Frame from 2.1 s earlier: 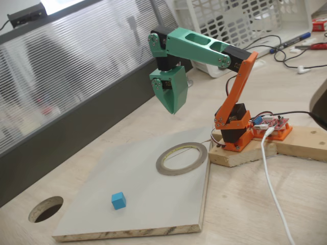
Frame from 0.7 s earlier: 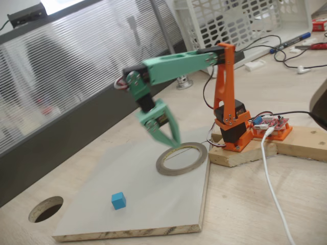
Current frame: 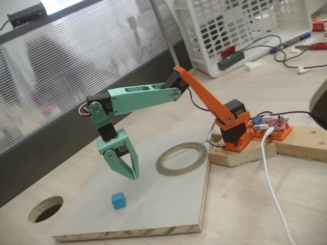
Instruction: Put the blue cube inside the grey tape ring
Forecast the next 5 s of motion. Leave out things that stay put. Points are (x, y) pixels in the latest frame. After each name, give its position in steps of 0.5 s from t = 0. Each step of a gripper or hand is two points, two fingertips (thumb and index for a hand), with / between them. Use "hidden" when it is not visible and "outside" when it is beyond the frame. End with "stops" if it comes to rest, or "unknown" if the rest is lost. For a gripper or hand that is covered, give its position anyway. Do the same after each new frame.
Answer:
blue cube: (119, 201) (119, 201) (119, 201) (119, 201) (119, 201) (119, 201) (119, 201) (121, 199) (122, 198) (121, 189) (126, 172)
gripper: (142, 187)/(142, 186) (142, 187)/(142, 185) (121, 197)/(122, 185) (117, 192)/(119, 169) (130, 191)/(128, 168) (133, 186)/(123, 162) (140, 196)/(129, 171) (128, 215)/(125, 203) (128, 215)/(126, 209) (130, 208)/(128, 202) (123, 200)/(121, 195)

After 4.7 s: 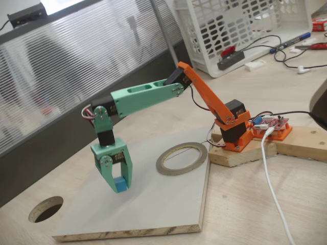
blue cube: (120, 184) (130, 163) (140, 142) (171, 143) (180, 143) (179, 146) (176, 151) stops
gripper: (124, 202)/(122, 196) (125, 192)/(124, 189) (142, 155)/(144, 152) (182, 155)/(183, 151) (182, 155)/(184, 152) (182, 155)/(184, 151) (189, 153)/(193, 140) (187, 146)/(191, 132) (163, 120)/(166, 115) (177, 127)/(178, 126) (185, 135)/(185, 134)

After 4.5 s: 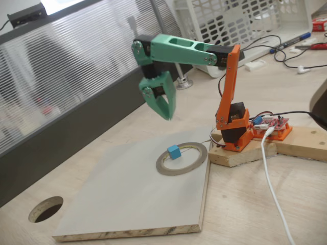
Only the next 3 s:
human hand: outside outside outside outside (253, 85)/(250, 71) (194, 98)/(191, 88) (201, 86)/(200, 77)
gripper: (177, 127)/(178, 126) (185, 135)/(185, 134) stops

